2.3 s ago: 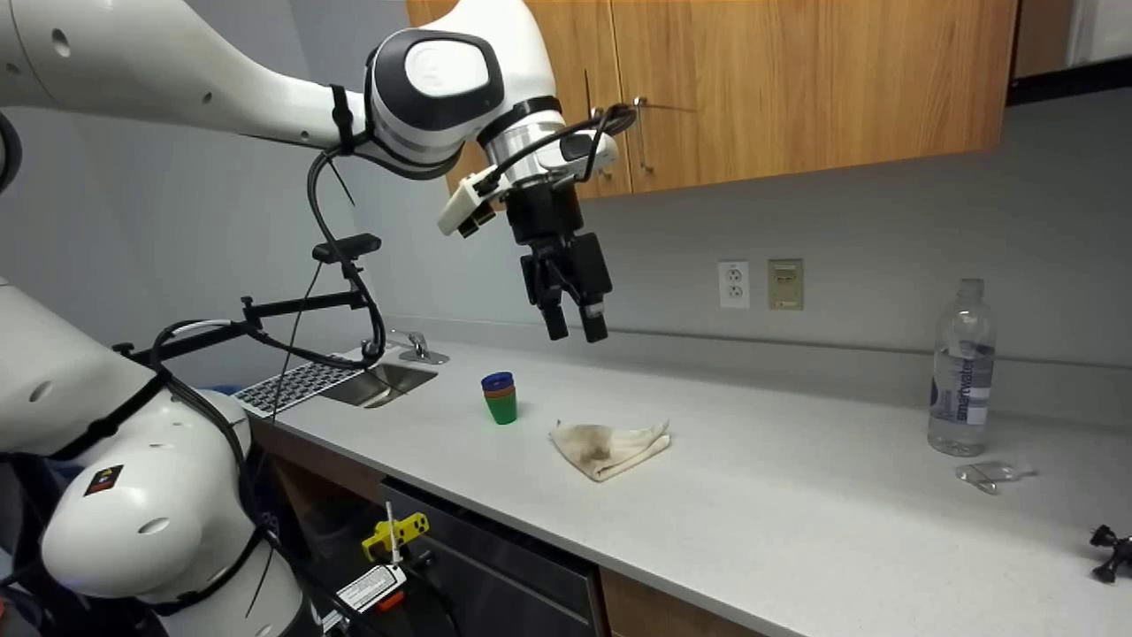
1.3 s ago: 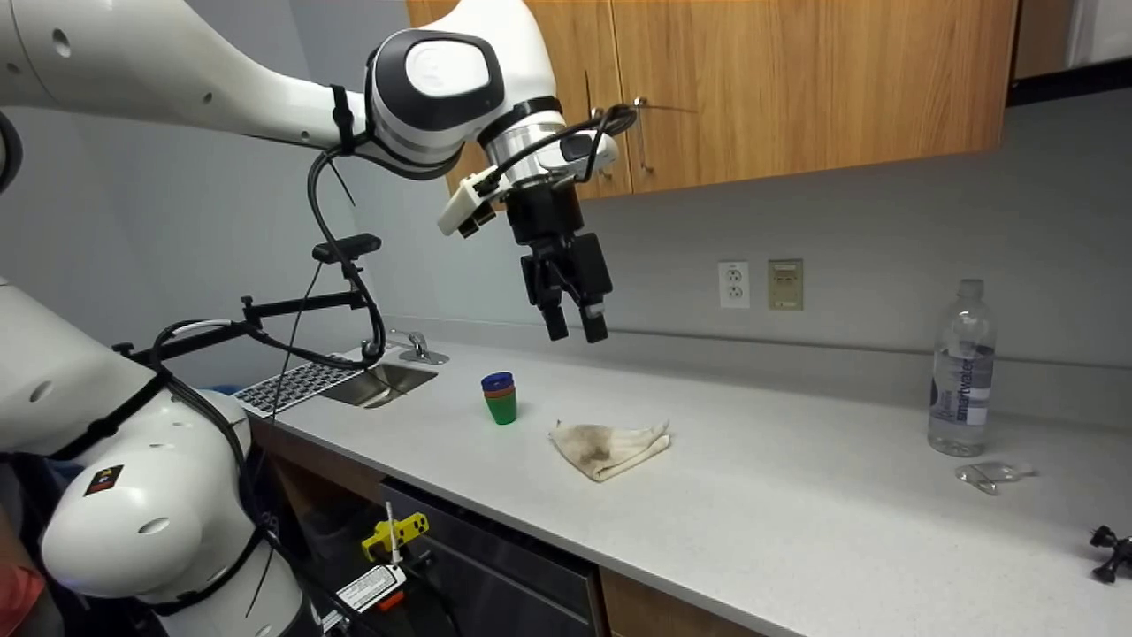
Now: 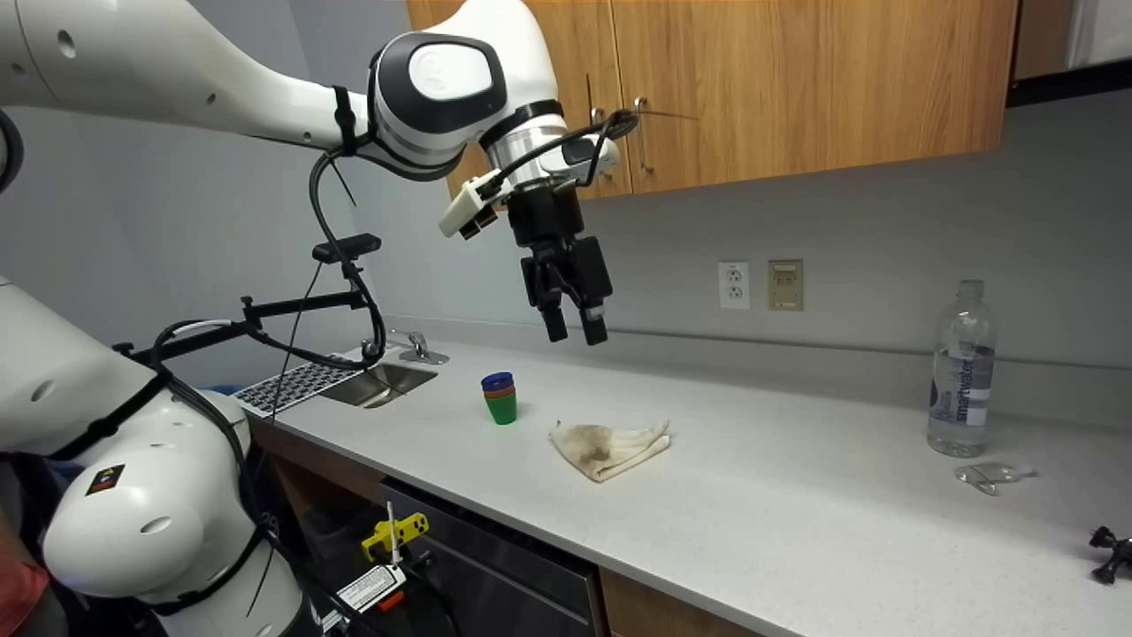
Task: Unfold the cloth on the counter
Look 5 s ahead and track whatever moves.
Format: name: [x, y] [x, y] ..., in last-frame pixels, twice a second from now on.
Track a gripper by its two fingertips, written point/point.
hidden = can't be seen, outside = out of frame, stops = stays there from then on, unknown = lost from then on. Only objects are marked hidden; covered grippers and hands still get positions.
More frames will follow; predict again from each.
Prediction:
gripper: [599, 340]/[563, 339] [587, 345]/[550, 340] [561, 347]/[526, 334] [566, 351]/[532, 337] [566, 355]/[532, 340] [589, 374]/[556, 360] [603, 372]/[571, 359] [606, 378]/[576, 365] [632, 395]/[603, 383] [652, 399]/[626, 386] [664, 414]/[640, 400]

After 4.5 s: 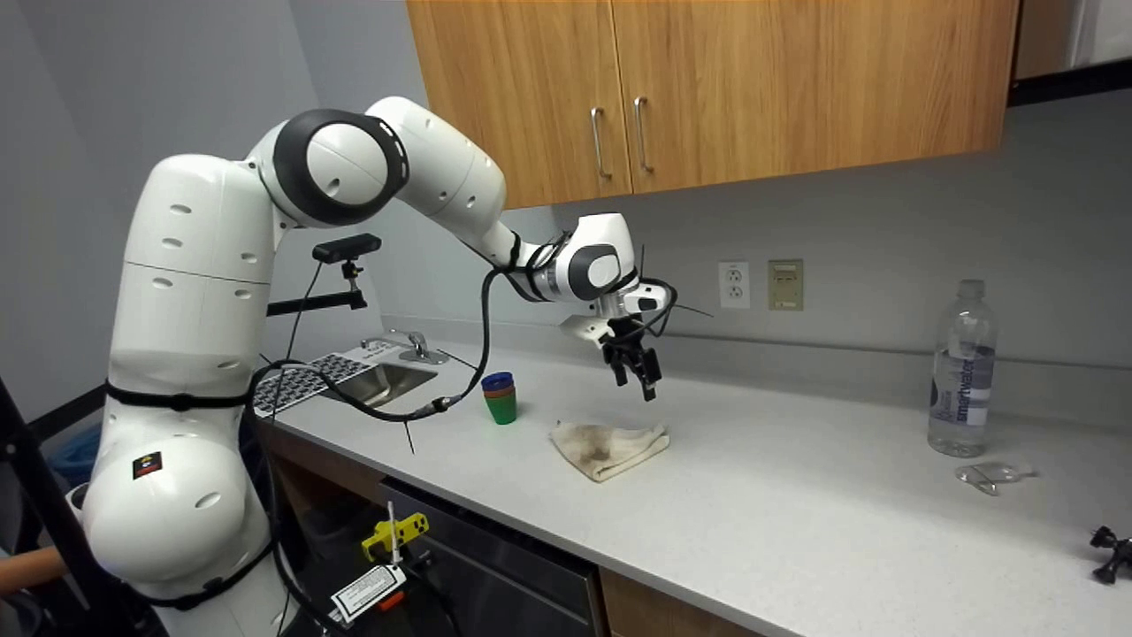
stained beige cloth: [607, 449] [607, 449] [607, 449] [607, 449] [607, 449] [609, 447] [611, 444] [601, 442] [593, 449] [581, 464] [577, 468]
gripper: [650, 399]/[624, 386] [664, 413]/[639, 399] [660, 427]/[639, 414] [666, 438]/[648, 426] [661, 438]/[655, 433] [665, 428]/[664, 428] [644, 400]/[643, 400] [588, 390]/[587, 390] [547, 407]/[546, 407] [528, 430]/[519, 424] [533, 424]/[512, 411]

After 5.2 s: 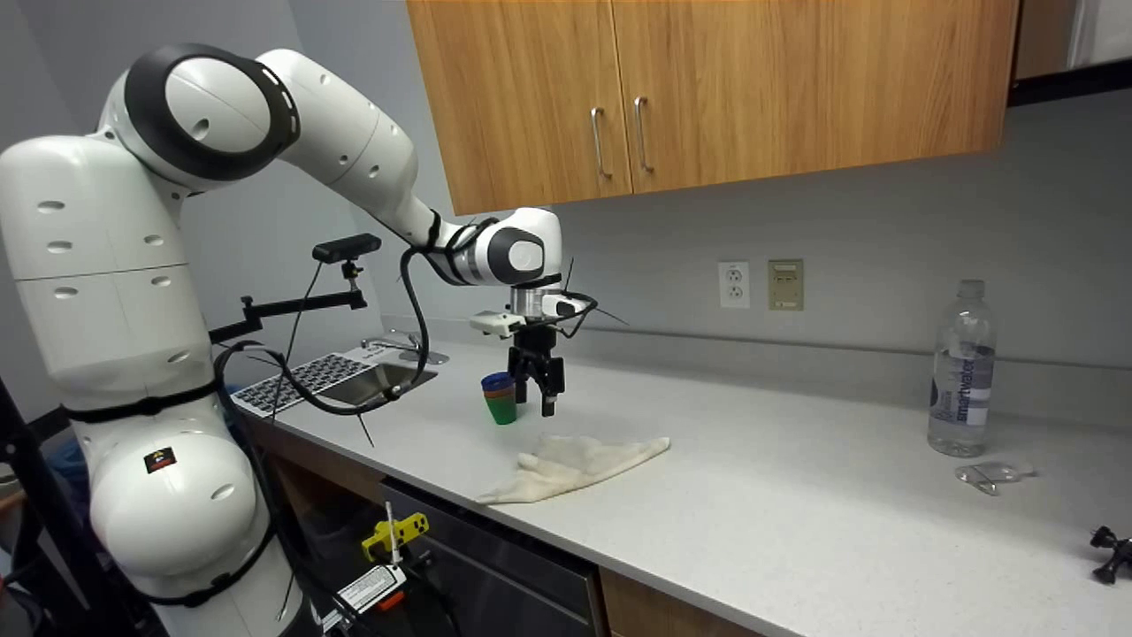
gripper: [547, 415]/[523, 404] [571, 413]/[543, 405] [563, 409]/[536, 401] [552, 405]/[524, 396] [556, 414]/[528, 405] [549, 434]/[522, 425] [562, 444]/[536, 434] [567, 439]/[541, 431] [571, 441]/[546, 434] [572, 445]/[549, 438] [568, 450]/[554, 446]

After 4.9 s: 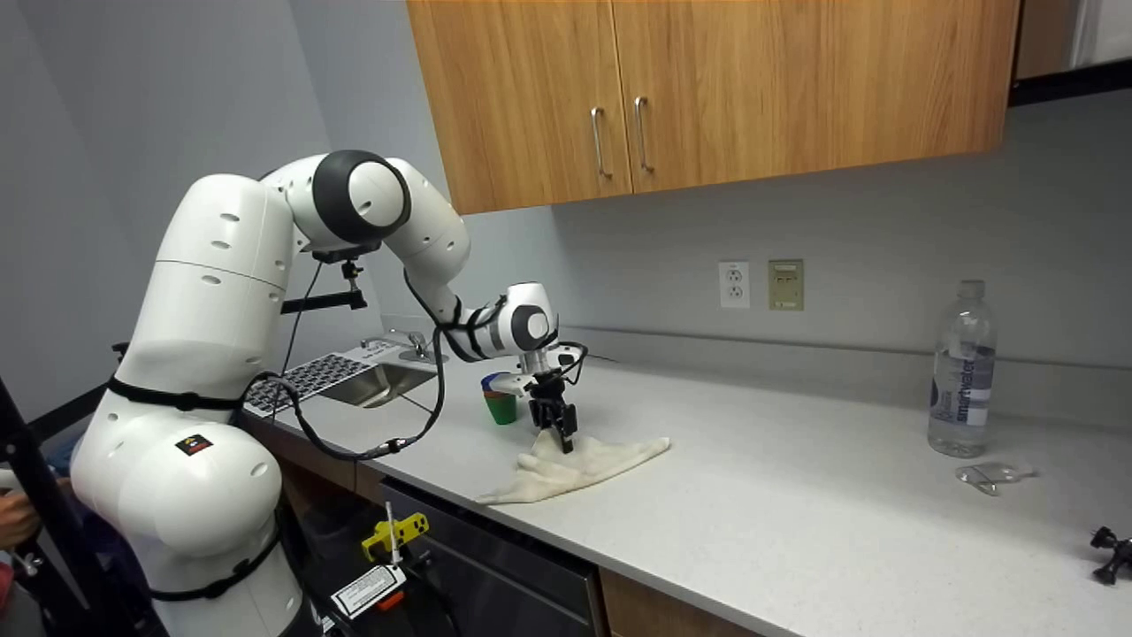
stained beige cloth: [575, 467] [575, 467] [575, 467] [575, 465] [575, 465] [575, 469] [576, 469] [575, 470] [573, 475] [576, 494] [589, 504]
gripper: [569, 450]/[553, 445] [569, 451]/[553, 446] [568, 452]/[547, 447] [566, 449]/[547, 445] [570, 443]/[552, 439] [567, 449]/[562, 448] [578, 447]/[578, 447] [600, 444]/[600, 444] [615, 463]/[615, 463] [629, 492]/[629, 492] [633, 492]/[629, 495]

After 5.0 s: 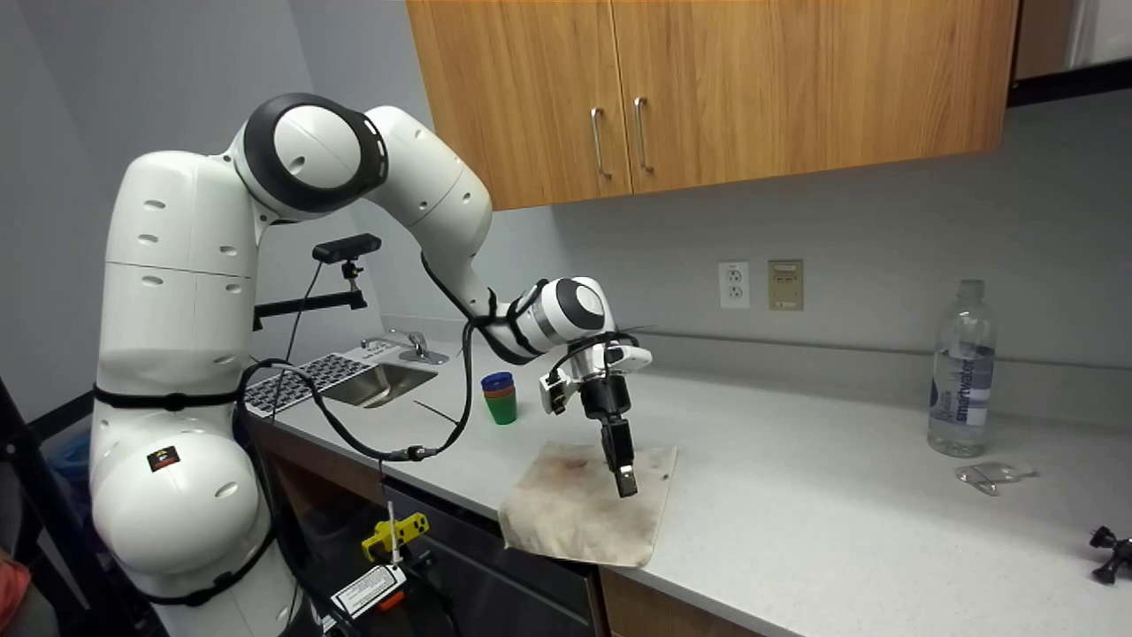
stained beige cloth: [589, 504] [589, 504] [589, 504] [589, 504] [589, 504] [589, 504] [589, 501] [593, 492] [593, 487] stops
gripper: [633, 492]/[629, 495] [617, 432]/[607, 434] [597, 417]/[577, 409] [566, 435]/[551, 426] [552, 449]/[551, 449] [558, 453]/[558, 453] [567, 451]/[567, 451] [584, 439]/[583, 439] [591, 432]/[591, 432] [576, 424]/[575, 424] [570, 400]/[570, 400]

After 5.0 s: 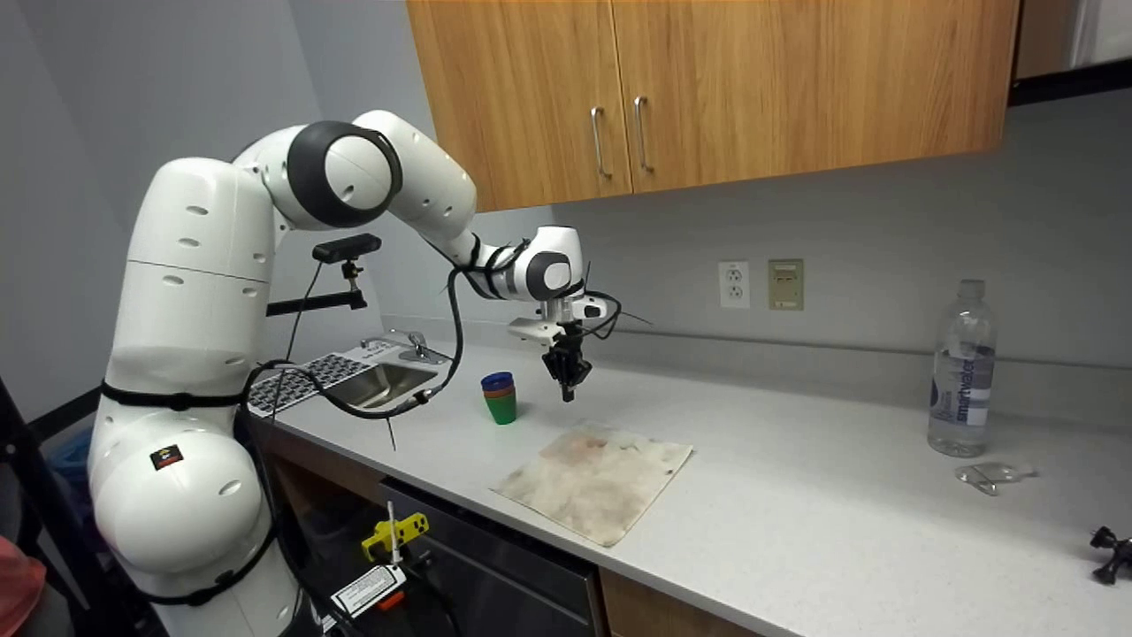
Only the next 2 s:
gripper: [570, 400]/[570, 400] [550, 409]/[550, 409] [553, 388]/[553, 388] [576, 368]/[562, 364] [585, 362]/[556, 354]

